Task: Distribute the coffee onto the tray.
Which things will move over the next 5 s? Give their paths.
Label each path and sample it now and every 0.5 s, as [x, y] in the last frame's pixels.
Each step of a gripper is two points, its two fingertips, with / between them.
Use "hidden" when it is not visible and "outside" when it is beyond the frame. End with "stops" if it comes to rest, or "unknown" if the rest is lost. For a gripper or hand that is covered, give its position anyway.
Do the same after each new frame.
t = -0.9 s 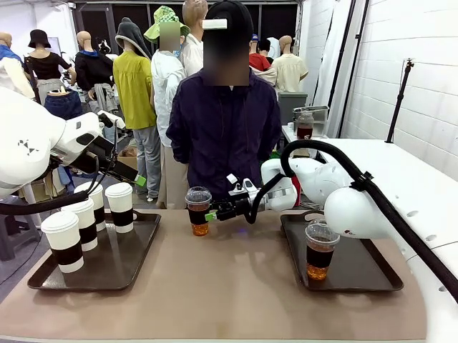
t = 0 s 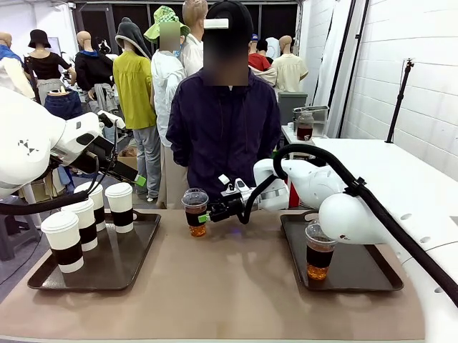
clear lidded cup of iced coffee: [196, 212] [195, 212] [195, 211] [195, 211] [200, 200] [220, 186] [248, 186] [259, 188] [266, 190] [280, 196] [294, 204]
robot's right gripper: [195, 212]/[198, 219] [194, 212]/[197, 220] [189, 212]/[192, 221] [188, 213]/[190, 219] [192, 203]/[194, 209] [213, 188]/[216, 193] [241, 188]/[244, 193] [250, 191]/[252, 197] [253, 193]/[255, 199] [274, 198]/[275, 203] [287, 207]/[288, 211]

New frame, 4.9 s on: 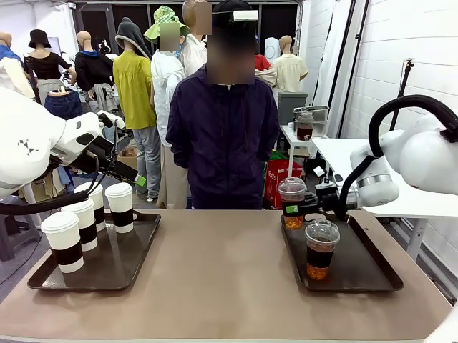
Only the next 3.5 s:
clear lidded cup of iced coffee: [293, 203] [299, 207] [301, 210] [302, 213] stops
robot's right gripper: [285, 205]/[286, 210] [292, 209]/[292, 214] [293, 212]/[293, 217] [295, 214]/[294, 220] [297, 215]/[296, 222] [301, 214]/[300, 223] [308, 218]/[307, 226] [314, 221]/[313, 229]

